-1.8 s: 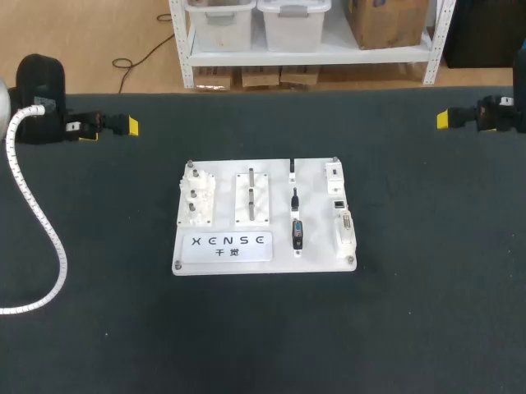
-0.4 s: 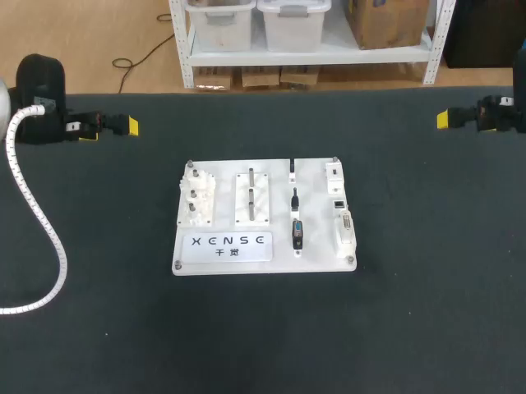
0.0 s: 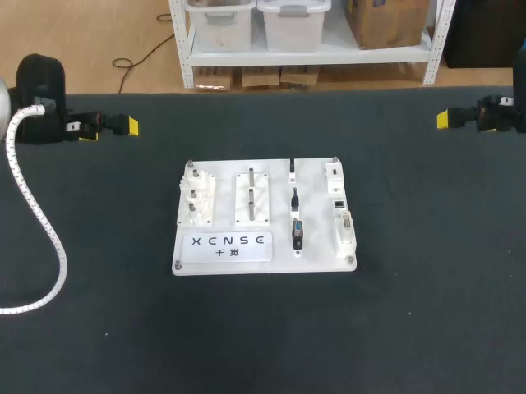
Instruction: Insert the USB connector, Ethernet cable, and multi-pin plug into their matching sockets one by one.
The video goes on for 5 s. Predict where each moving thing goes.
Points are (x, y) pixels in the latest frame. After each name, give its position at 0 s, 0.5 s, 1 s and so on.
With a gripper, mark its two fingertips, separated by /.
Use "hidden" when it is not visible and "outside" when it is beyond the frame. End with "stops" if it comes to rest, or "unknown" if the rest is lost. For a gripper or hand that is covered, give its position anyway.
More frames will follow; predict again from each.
robot's left gripper: (96, 135)/(134, 130) (102, 132)/(139, 134) (115, 133)/(137, 152) (130, 139)/(130, 170) (139, 147)/(135, 173) stops
robot's right gripper: (441, 123)/(478, 125) (441, 123)/(478, 126) (441, 123)/(478, 125) (441, 123)/(478, 125) (441, 123)/(478, 125) (441, 123)/(478, 125) (441, 123)/(478, 125) (441, 123)/(478, 125) (382, 112)/(422, 112) (301, 140)/(347, 143) (277, 166)/(323, 162)

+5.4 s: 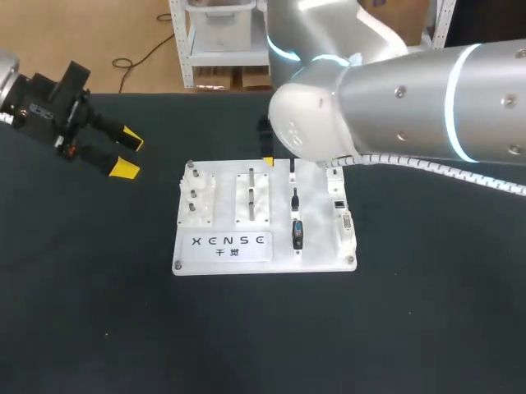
black USB connector: (292, 166) (292, 166) (292, 166) (292, 166) (292, 163) (304, 155) (324, 156) (334, 162) (338, 164) stops
robot's right gripper: (275, 165)/(320, 162) (277, 166)/(323, 164) (276, 169)/(322, 167) (288, 168)/(304, 167) (291, 166)/(295, 166) (298, 150)/(303, 150) (326, 158)/(330, 158) (335, 165)/(339, 165) (337, 165)/(341, 165) (336, 165)/(340, 165) (337, 169)/(342, 169)

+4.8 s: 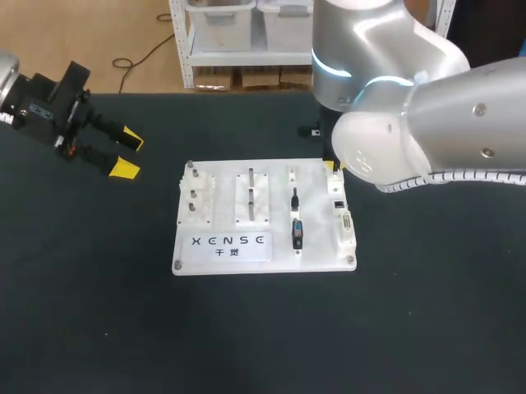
black Ethernet plug: (295, 199) (296, 199) (295, 199) (295, 199) (295, 199) (295, 199) (298, 196) (317, 191) (337, 189) (343, 192) (343, 193)
robot's right gripper: (336, 167)/(340, 167) (337, 172)/(342, 172) (320, 165)/(344, 164) (287, 173)/(336, 172) (284, 197)/(319, 196) (294, 205)/(305, 205) (299, 190)/(302, 190) (318, 186)/(321, 186) (338, 183)/(341, 183) (345, 186)/(348, 186) (345, 188)/(347, 188)

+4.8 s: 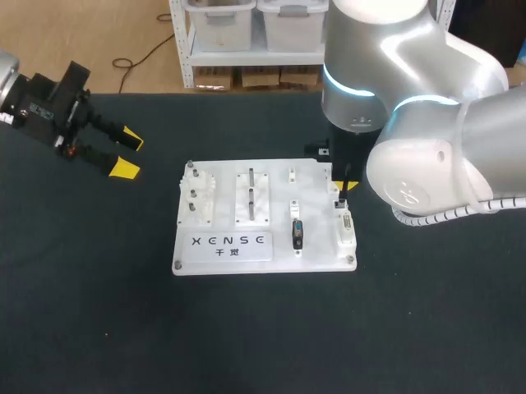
robot's right gripper: (345, 187)/(347, 187) (344, 186)/(347, 186) (341, 183)/(343, 183) (343, 189)/(346, 189) (342, 193)/(345, 192) (336, 187)/(344, 187) (299, 185)/(342, 183) (278, 219)/(329, 215) (279, 234)/(330, 232) (284, 241)/(317, 240) (294, 227)/(303, 227)

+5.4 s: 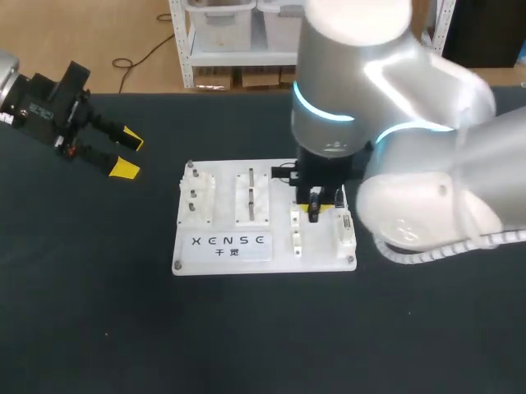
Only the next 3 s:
black multi-pin plug: (314, 208) (340, 209) (346, 212) (348, 214) stops
robot's right gripper: (310, 209)/(319, 209) (336, 210)/(346, 210) (342, 212)/(351, 212) (344, 216)/(354, 215) (344, 217)/(354, 216) (346, 222)/(356, 222) (346, 222)/(355, 222)

